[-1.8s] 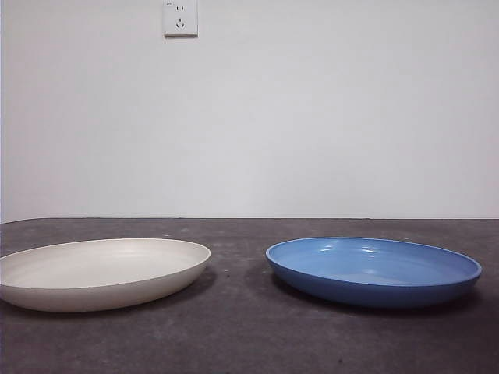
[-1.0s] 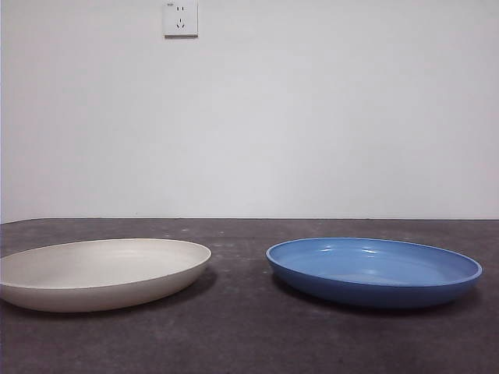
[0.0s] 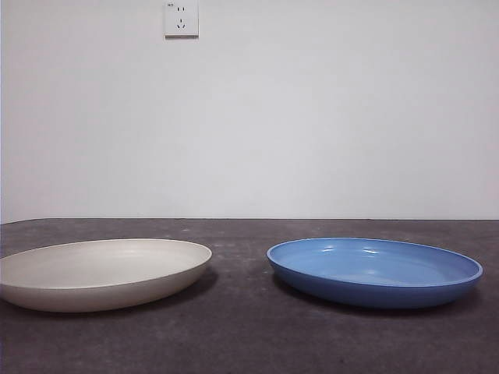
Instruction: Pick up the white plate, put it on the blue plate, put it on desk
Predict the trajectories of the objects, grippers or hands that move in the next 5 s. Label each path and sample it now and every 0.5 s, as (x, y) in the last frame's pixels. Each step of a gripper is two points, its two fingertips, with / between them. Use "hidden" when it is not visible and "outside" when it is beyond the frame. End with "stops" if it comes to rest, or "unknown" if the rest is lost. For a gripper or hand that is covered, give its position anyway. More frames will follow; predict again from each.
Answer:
white plate: (101, 274) (101, 274) (101, 274) (101, 274) (101, 274) (101, 274) (101, 274) (101, 274) (114, 256) (175, 200) (244, 157)
left gripper: outside outside outside (57, 92)/(0, 134) (59, 147)/(0, 191) (67, 207)/(0, 255) (71, 221)/(0, 271) (64, 237)/(0, 279) (30, 256)/(13, 263) (90, 194)/(78, 204) (157, 147)/(149, 159)

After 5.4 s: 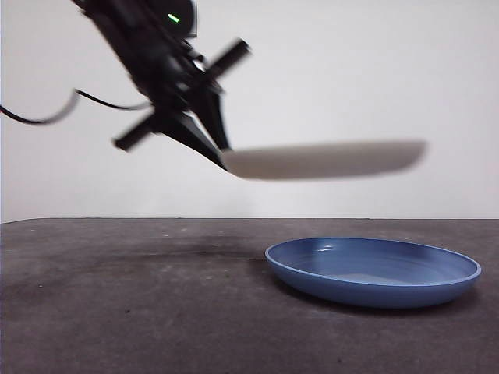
white plate: (324, 160) (376, 209) (381, 245) (377, 256) (373, 263) stops
left gripper: (232, 154)/(226, 169) (276, 198)/(270, 211) (283, 227)/(276, 238) (291, 231)/(270, 244) (311, 206)/(260, 233) (320, 139)/(247, 182) (306, 41)/(231, 98) outside outside outside outside

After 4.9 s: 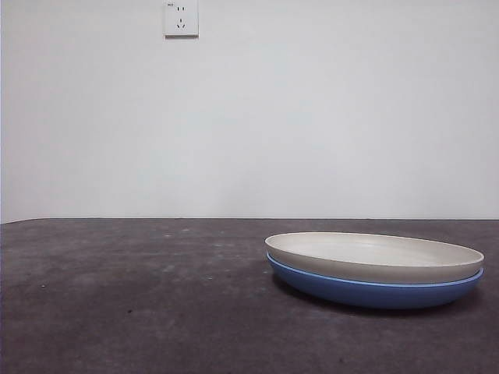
white plate: (373, 263) (373, 263) (373, 263) (373, 263) (373, 263) (364, 264) (362, 262) (318, 234) (261, 226) (246, 248) (243, 266)
blue plate: (373, 273) (373, 273) (373, 273) (373, 273) (373, 273) (367, 272) (367, 269) (322, 243) (265, 236) (250, 257) (247, 274)
right gripper: outside (428, 86)/(497, 123) (413, 178)/(493, 219) (402, 220)/(482, 267) (400, 234)/(477, 283) (430, 257)/(460, 271) (440, 258)/(459, 262) (399, 227)/(418, 233) (344, 224)/(363, 230) (331, 243)/(347, 252) (325, 259)/(348, 273)

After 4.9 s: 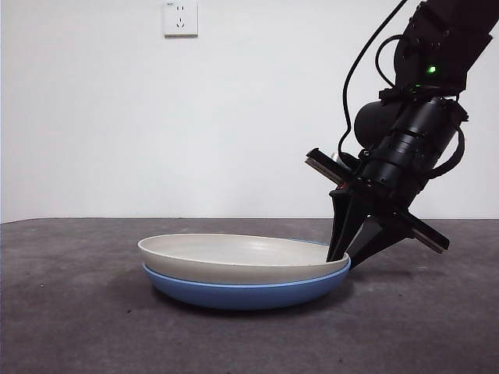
right gripper: (329, 262)/(345, 271) (311, 248)/(357, 280) (343, 159)/(416, 196) outside outside outside outside outside outside outside outside

